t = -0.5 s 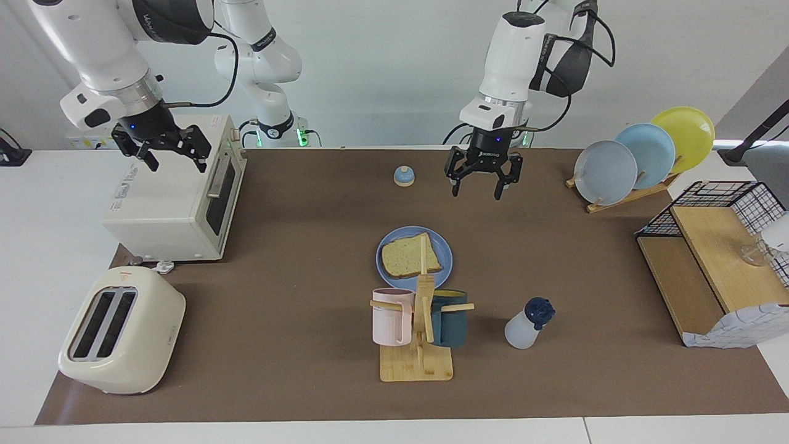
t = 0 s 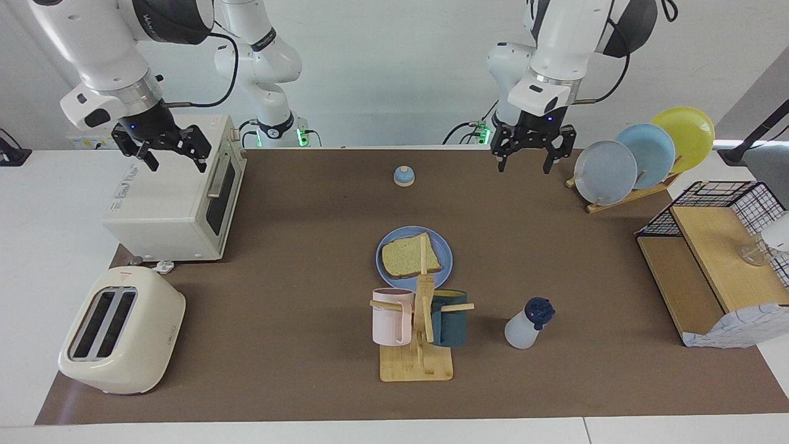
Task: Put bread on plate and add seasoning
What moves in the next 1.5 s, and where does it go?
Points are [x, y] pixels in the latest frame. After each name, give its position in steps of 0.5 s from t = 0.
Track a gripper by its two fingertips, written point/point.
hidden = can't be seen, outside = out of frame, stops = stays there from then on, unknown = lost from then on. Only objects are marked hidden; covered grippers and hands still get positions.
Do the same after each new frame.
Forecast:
robot's left gripper: [505, 169]/[546, 170] [574, 158]/[617, 160] [584, 151]/[626, 153] [592, 148]/[635, 150]

